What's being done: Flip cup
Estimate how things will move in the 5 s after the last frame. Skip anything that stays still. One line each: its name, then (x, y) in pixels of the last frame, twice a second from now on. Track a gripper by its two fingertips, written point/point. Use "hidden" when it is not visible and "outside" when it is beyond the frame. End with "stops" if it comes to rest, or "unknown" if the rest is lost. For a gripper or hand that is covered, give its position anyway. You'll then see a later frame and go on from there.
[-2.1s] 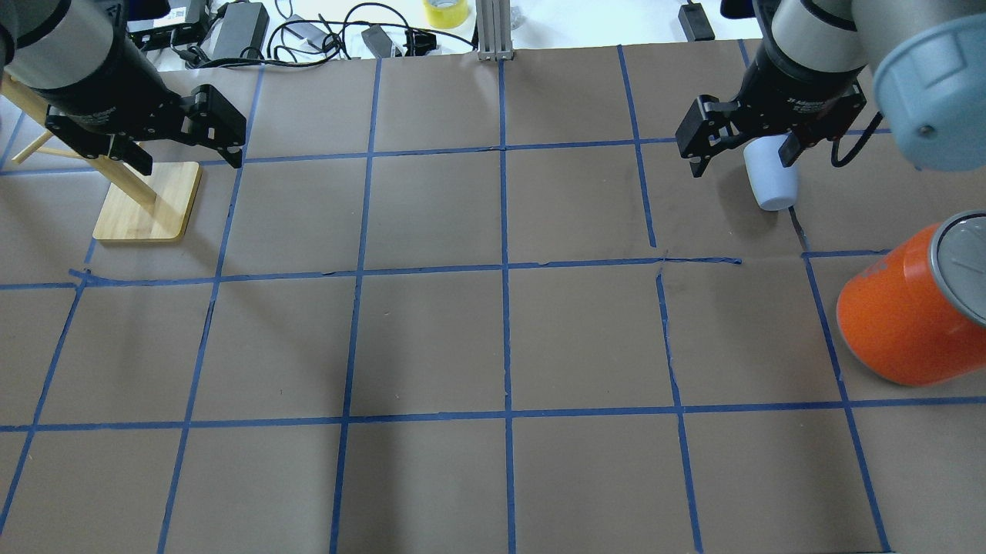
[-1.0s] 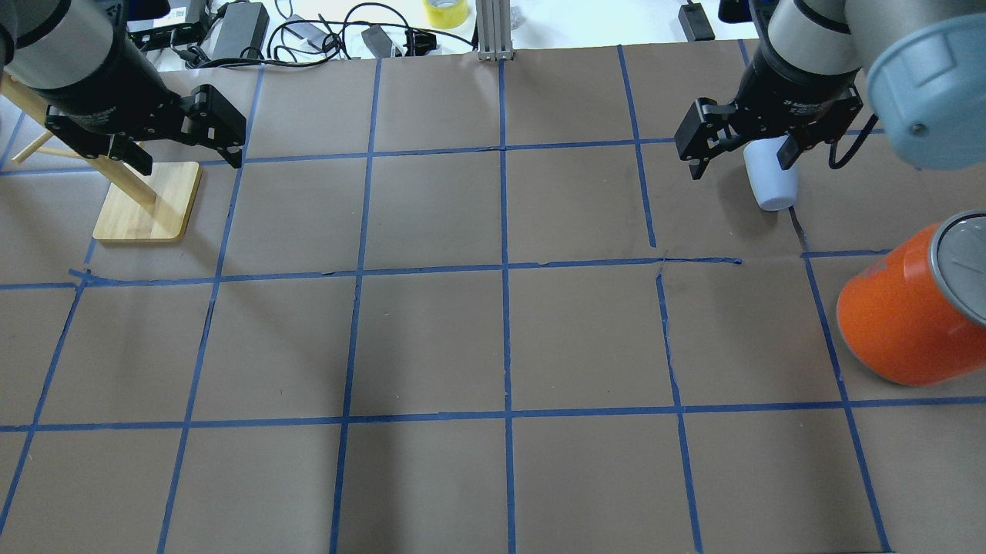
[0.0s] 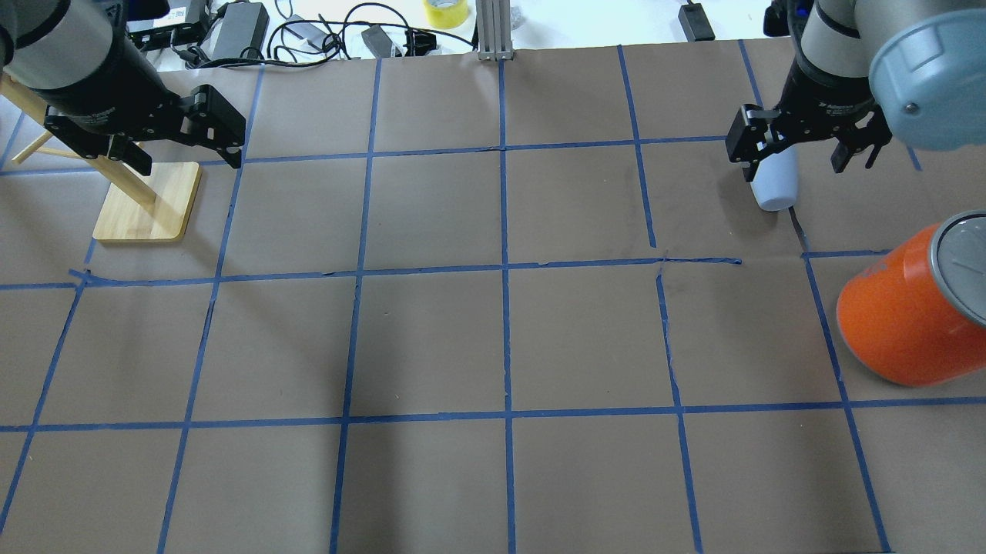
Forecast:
pale blue cup: (770, 172) (770, 172) (770, 172) (770, 172) (770, 172) (770, 172) (757, 164) (682, 133) (552, 136) (496, 167) (459, 199)
robot's right gripper: (747, 174)/(829, 167) (751, 163)/(822, 163) (733, 163)/(796, 163) (746, 178)/(804, 181) (747, 181)/(804, 182) (747, 186)/(802, 185) (750, 180)/(794, 176) (671, 152)/(711, 134) (562, 166)/(585, 130) (499, 193)/(501, 152) (472, 215)/(467, 174)

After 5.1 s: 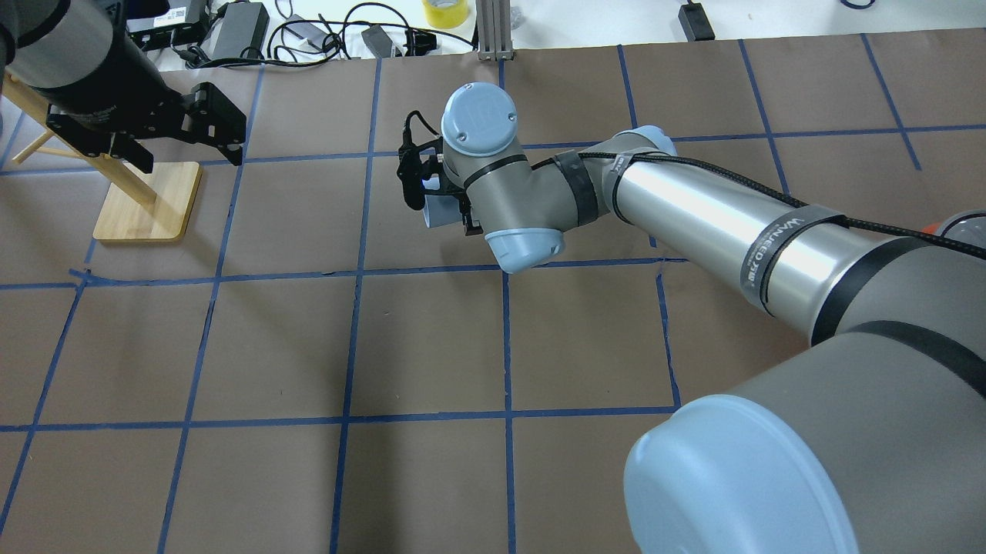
pale blue cup: (454, 205) (439, 226) (439, 229) (441, 231) (441, 231) (441, 231) (441, 231) (441, 231) (443, 230) (432, 221) (360, 189)
robot's left gripper: (155, 166)/(237, 158) (155, 168)/(236, 160) (156, 170)/(237, 161) (156, 170)/(237, 162) (157, 170)/(238, 162) (178, 174)/(249, 159) (291, 211)/(337, 187) (372, 224)/(399, 190) (408, 230)/(427, 203) (426, 213)/(428, 210) (395, 162)/(397, 160)
robot's right gripper: (469, 220)/(463, 179) (453, 243)/(447, 203) (452, 247)/(446, 207) (453, 253)/(450, 211) (455, 251)/(452, 200) (470, 194)/(474, 137) (527, 131)/(569, 84) (626, 115)/(691, 101) (702, 150)/(783, 146) (695, 169)/(776, 168) (679, 171)/(758, 174)

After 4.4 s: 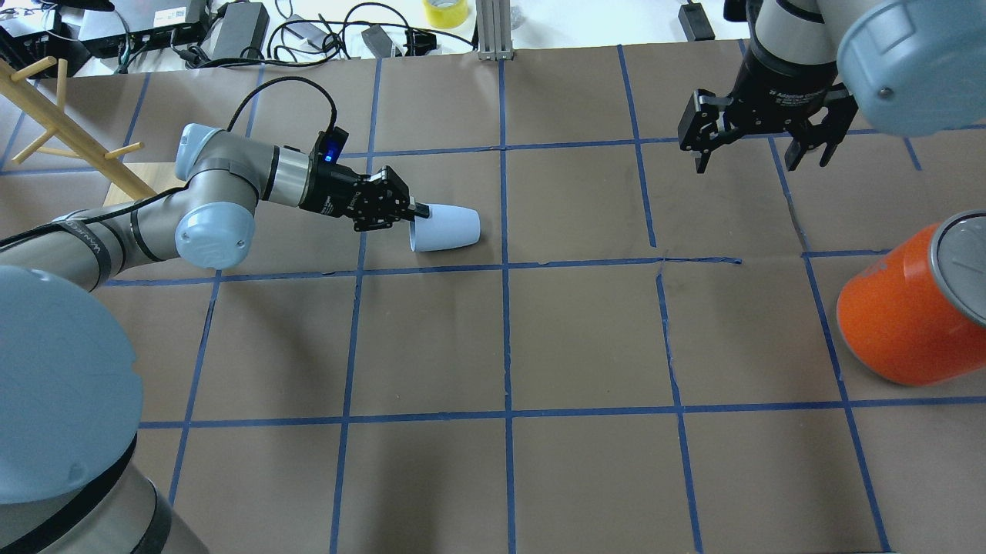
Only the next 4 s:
pale blue cup: (445, 228) (374, 195) (303, 162) (284, 164) (285, 176) (296, 178) stops
robot's left gripper: (424, 218)/(430, 209) (409, 174)/(410, 172) (315, 142)/(317, 141) (299, 154)/(302, 154) (301, 167)/(304, 168) (283, 159)/(313, 161) (241, 125)/(302, 131) (199, 145)/(275, 150) (195, 168)/(275, 168)
robot's right gripper: (701, 167)/(783, 165) (679, 171)/(759, 174) (681, 171)/(760, 174) (682, 173)/(762, 176) stops

